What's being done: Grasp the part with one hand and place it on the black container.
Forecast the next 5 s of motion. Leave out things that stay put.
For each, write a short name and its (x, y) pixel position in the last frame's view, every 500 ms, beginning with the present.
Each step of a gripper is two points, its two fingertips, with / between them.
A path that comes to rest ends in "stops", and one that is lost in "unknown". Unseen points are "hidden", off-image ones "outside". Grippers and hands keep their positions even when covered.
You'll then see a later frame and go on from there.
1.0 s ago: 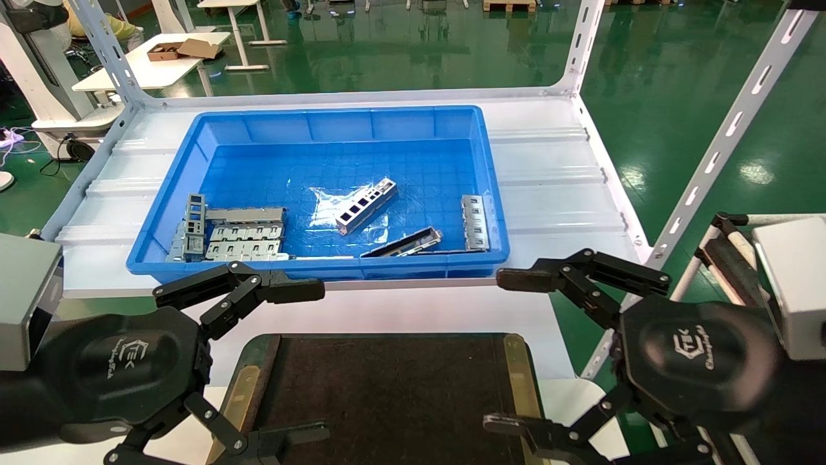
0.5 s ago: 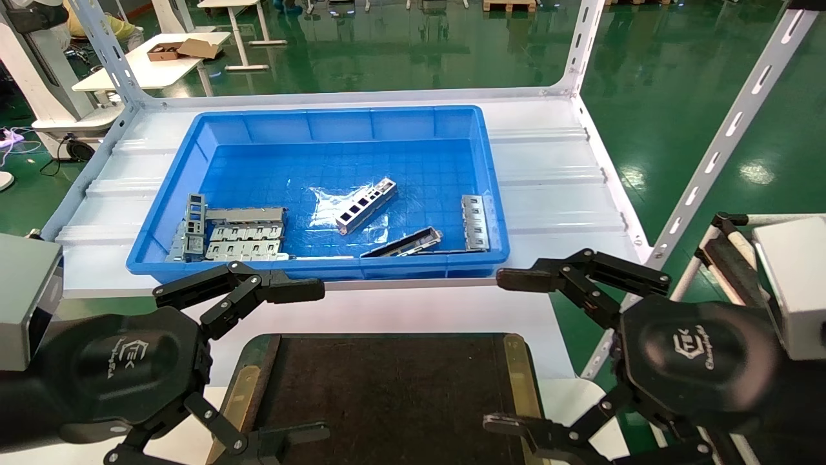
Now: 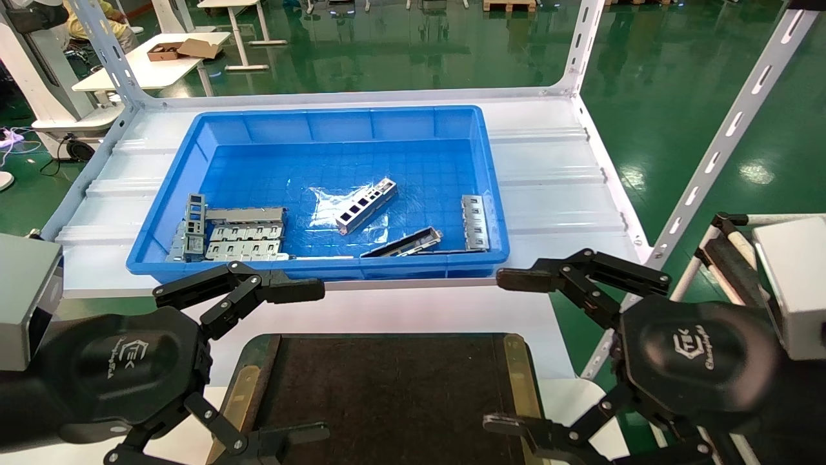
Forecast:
silver metal bracket with square holes: (366, 205) (366, 205) (366, 205) (366, 205) (366, 205) (366, 205) (366, 205) (373, 165) (391, 128) (435, 278) (401, 385)
robot's left gripper: (316, 405)/(313, 297) (341, 329)/(322, 248) (372, 222)/(339, 174) (384, 185)/(347, 155) (387, 199)/(351, 174) (382, 210)/(351, 189) (373, 207)/(356, 196) (376, 168)/(367, 163) (392, 144)/(384, 137) (417, 275)/(411, 265) (402, 381)/(394, 375)
robot's right gripper: (538, 408)/(540, 298) (538, 408)/(540, 297) (538, 408)/(540, 297) (538, 408)/(540, 297) (537, 408)/(540, 298) (531, 398)/(534, 304) (520, 374)/(523, 320) (516, 353)/(517, 338) stops

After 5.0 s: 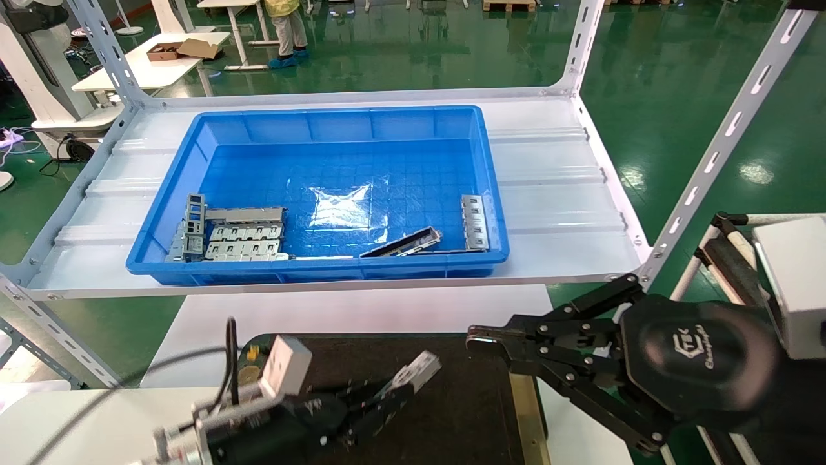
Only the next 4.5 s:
silver metal bracket with square holes: (401, 385) (386, 382) (381, 378) (379, 386) (382, 391) stops
robot's left gripper: (402, 381)/(394, 375) (390, 383)/(381, 381) (384, 377)/(376, 377) (382, 382)/(374, 384) (384, 388)/(375, 389) (394, 375)/(379, 377) (424, 376)/(394, 367) (430, 419)/(395, 388) (405, 448)/(378, 393) (374, 437)/(353, 373)
robot's right gripper: (516, 348)/(516, 343) (516, 348)/(516, 343) (516, 348)/(516, 343) (516, 348)/(516, 343) (516, 348)/(516, 343) (517, 357)/(518, 334) (522, 380)/(525, 316) (533, 401)/(536, 302) (538, 408)/(540, 298) (538, 408)/(540, 297)

